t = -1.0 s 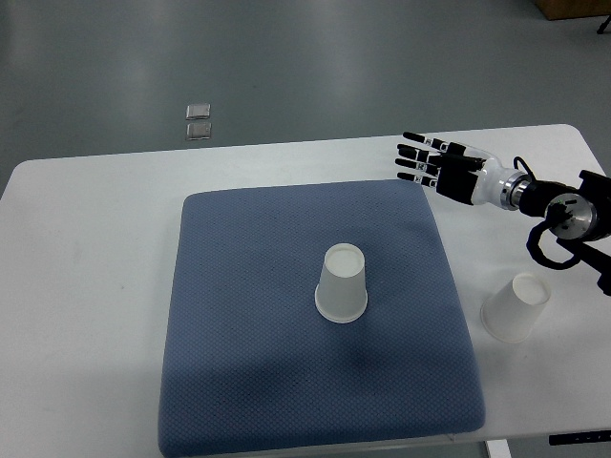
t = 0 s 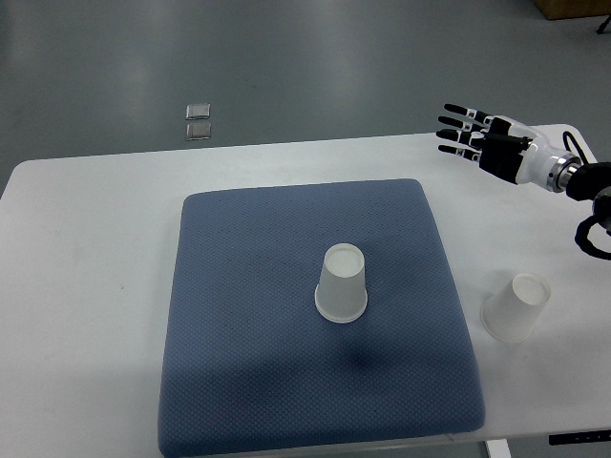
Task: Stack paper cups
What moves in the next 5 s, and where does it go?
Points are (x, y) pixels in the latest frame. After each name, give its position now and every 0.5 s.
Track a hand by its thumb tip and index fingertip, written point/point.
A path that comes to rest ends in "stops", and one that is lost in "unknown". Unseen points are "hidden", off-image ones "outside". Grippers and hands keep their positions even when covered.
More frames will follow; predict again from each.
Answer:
white paper cup: (515, 307) (515, 307) (515, 307) (515, 307) (515, 307) (513, 303) (511, 299) (509, 295) (466, 200) (377, 220) (354, 234)
black and white robot hand: (472, 142)/(445, 107) (504, 156)/(461, 105) (495, 222)/(458, 154) (520, 271)/(469, 209) (546, 319)/(480, 263) (539, 315)/(482, 268) (531, 311)/(485, 274) (524, 307)/(487, 279) (483, 213)/(442, 183) (396, 232)/(352, 204) (373, 245)/(329, 219)

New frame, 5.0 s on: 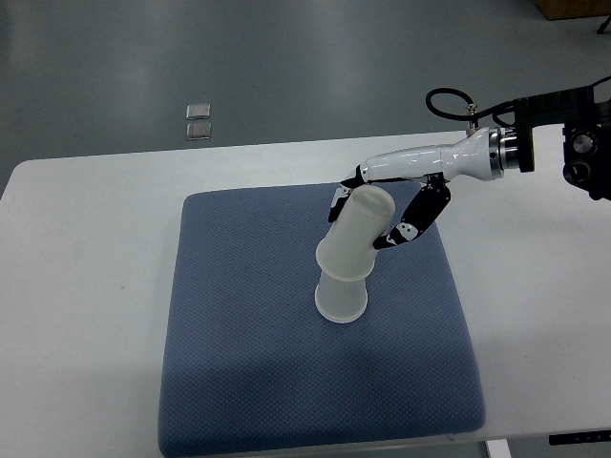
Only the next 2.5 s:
white paper cup: (354, 234) (347, 241) (343, 263) (342, 277) (341, 280) (341, 281)
black and white robot hand: (373, 245)/(329, 219) (365, 253)/(322, 228) (370, 260)/(310, 216) (390, 231)/(328, 181) (412, 178)/(367, 139) (426, 147)/(390, 114)

